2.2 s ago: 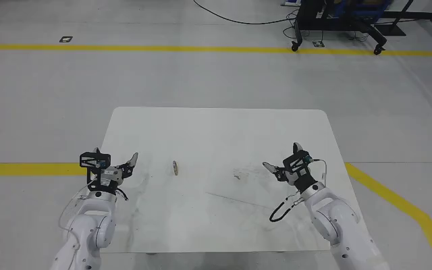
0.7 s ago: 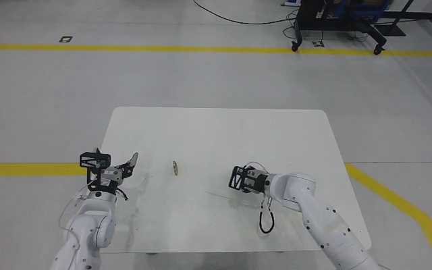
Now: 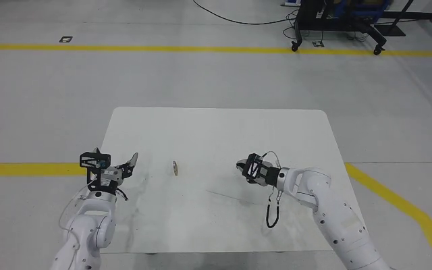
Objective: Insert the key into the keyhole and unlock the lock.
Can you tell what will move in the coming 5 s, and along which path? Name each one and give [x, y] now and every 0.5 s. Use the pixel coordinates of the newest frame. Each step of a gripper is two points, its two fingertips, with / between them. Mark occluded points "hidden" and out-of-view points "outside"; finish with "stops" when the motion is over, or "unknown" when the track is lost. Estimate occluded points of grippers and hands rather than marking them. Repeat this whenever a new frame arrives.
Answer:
small silver key: [238, 167] [224, 163] [221, 158] [222, 156] [222, 153] [222, 151] [218, 160] [216, 163] [215, 163] [208, 153] [205, 155]
robot's left gripper: [97, 150]/[140, 155] [97, 150]/[140, 155] [97, 150]/[140, 155] [155, 145]/[171, 142] [154, 142]/[171, 136] [190, 148]/[188, 149] [208, 161]/[209, 170] [214, 163]/[215, 167] [214, 165]/[214, 165] [212, 163]/[212, 163] [195, 144]/[195, 144]
robot's right gripper: [236, 165]/[237, 165] [223, 165]/[223, 164] [222, 152]/[222, 152] [227, 144]/[227, 143] [229, 140]/[229, 140] [226, 144]/[226, 144] [221, 152]/[221, 152] [219, 155]/[219, 155] [216, 157]/[216, 157] [216, 157]/[217, 156] [217, 165]/[225, 154]

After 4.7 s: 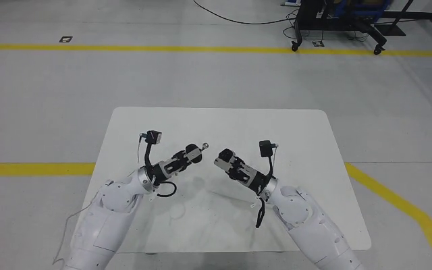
small silver key: [203, 147] [206, 160] [213, 181] [219, 192] [220, 189] [237, 167] [248, 155] stops
robot's left gripper: [201, 150]/[201, 150] [200, 152]/[200, 152] [210, 187]/[211, 187] [216, 193]/[216, 193] [217, 191]/[217, 191] [174, 150]/[189, 164] [156, 158]/[186, 174] [166, 159]/[186, 169] [176, 164]/[176, 164] [173, 165]/[180, 168] [173, 168]/[179, 171]
robot's right gripper: [215, 161]/[221, 154] [217, 168]/[227, 155] [230, 196]/[233, 182] [221, 198]/[222, 189] [221, 191]/[221, 191] [243, 164]/[243, 163] [249, 156]/[249, 156] stops

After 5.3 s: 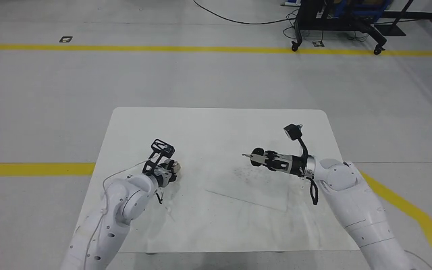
small silver key: [248, 155] [248, 155] [241, 154] [216, 151] [201, 146] [199, 139] [197, 139] [196, 145] [203, 141] [214, 143] [211, 149]
brass padlock: [175, 167] [184, 154] [190, 147] [191, 148] [192, 152] [194, 155] [189, 157] [181, 159] [190, 154] [198, 147] [196, 150]
robot's left gripper: [175, 166]/[176, 167] [182, 150]/[183, 150] [186, 149]/[187, 149] [183, 144]/[183, 143] [187, 149]/[187, 148] [192, 156]/[192, 155] [198, 166]/[198, 166] [187, 150]/[186, 150] [195, 146]/[195, 146] [202, 139]/[202, 139] [194, 142]/[194, 141]
robot's right gripper: [249, 156]/[249, 156] [249, 156]/[249, 156] [249, 156]/[249, 156] [216, 151]/[216, 151] [201, 146]/[201, 146] [201, 140]/[201, 140] [200, 136]/[200, 136] [198, 146]/[198, 146] [202, 142]/[201, 142] [218, 143]/[218, 143] [213, 151]/[213, 151]

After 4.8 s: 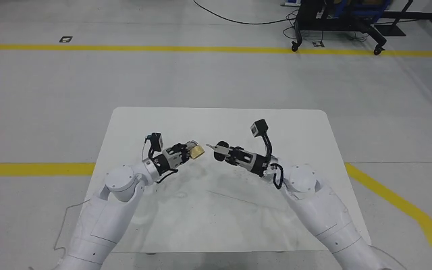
small silver key: [211, 146] [210, 153] [207, 155] [204, 155] [206, 150] [204, 148] [204, 146] [202, 146] [201, 147] [197, 150] [198, 149]
robot's right gripper: [214, 148]/[214, 148] [212, 154]/[212, 155] [209, 156]/[209, 156] [205, 155]/[206, 155] [210, 148]/[210, 148] [207, 146]/[208, 146] [208, 144]/[208, 144] [206, 145]/[206, 145] [204, 145]/[204, 145] [199, 150]/[199, 150] [200, 146]/[200, 146]

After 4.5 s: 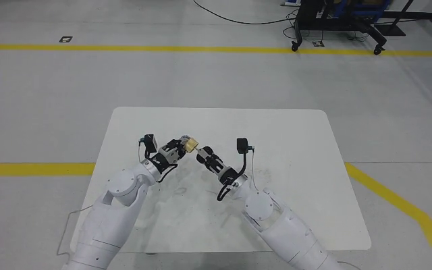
small silver key: [197, 150] [198, 149] [199, 148] [199, 148] [196, 146] [194, 144] [195, 145] [198, 146] [200, 147] [201, 148] [192, 161]
robot's right gripper: [199, 150]/[199, 150] [200, 146]/[200, 146] [206, 137]/[212, 149] [199, 148]/[199, 151] [194, 148]/[194, 148] [200, 144]/[202, 147] [199, 147]/[198, 158] [200, 145]/[197, 154] [198, 148]/[198, 148] [200, 145]/[200, 146] [201, 145]/[201, 146]

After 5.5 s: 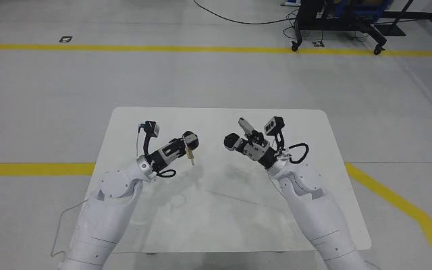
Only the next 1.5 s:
small silver key: [192, 161] [220, 180] [225, 183] [228, 185]
brass padlock: [188, 151] [217, 170] [224, 173] [229, 175]
robot's left gripper: [197, 135]/[197, 135] [219, 161]/[220, 161] [227, 170]/[234, 170] [208, 136]/[230, 143]
robot's right gripper: [242, 119]/[226, 140] [271, 120]/[263, 129] stops

